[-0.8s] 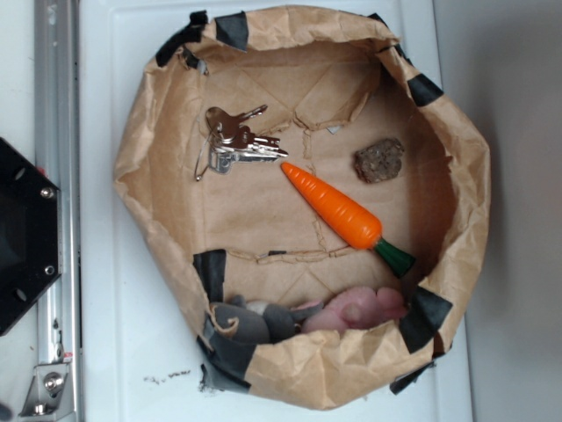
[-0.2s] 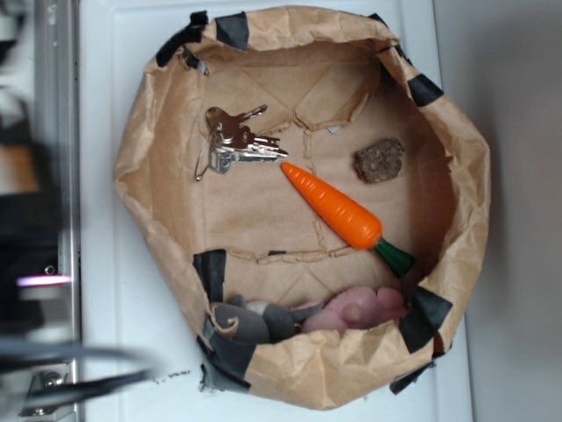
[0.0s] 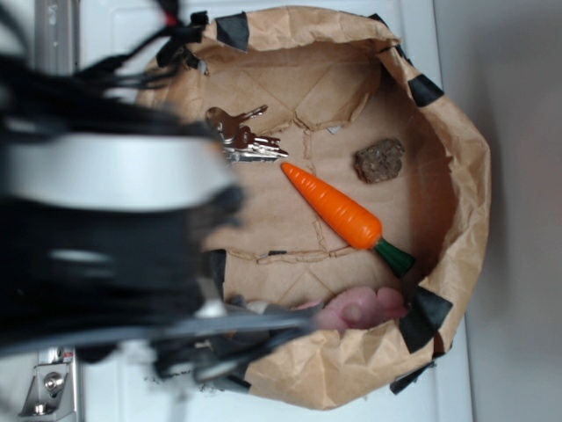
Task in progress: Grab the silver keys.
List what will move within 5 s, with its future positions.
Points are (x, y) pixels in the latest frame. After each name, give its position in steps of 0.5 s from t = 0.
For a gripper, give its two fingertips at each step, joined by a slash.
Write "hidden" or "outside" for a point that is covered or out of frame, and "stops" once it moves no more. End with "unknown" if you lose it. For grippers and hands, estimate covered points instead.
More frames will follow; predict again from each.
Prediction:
black robot gripper: (149, 110)/(184, 255) (248, 103)/(280, 223) (316, 101)/(344, 204) (318, 103)/(346, 206) (326, 114)/(356, 216) (291, 100)/(323, 201) (251, 81)/(285, 183) (249, 81)/(284, 183) (232, 86)/(268, 190) (211, 95)/(249, 204) (214, 98)/(252, 206)

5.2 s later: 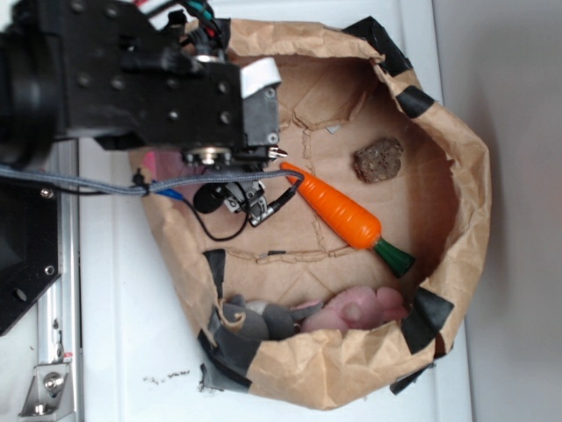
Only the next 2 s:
black robot gripper: (216, 98)/(255, 206) (230, 115)/(259, 197) (241, 143)/(249, 165) (279, 165)/(287, 186) (318, 186)/(326, 207)

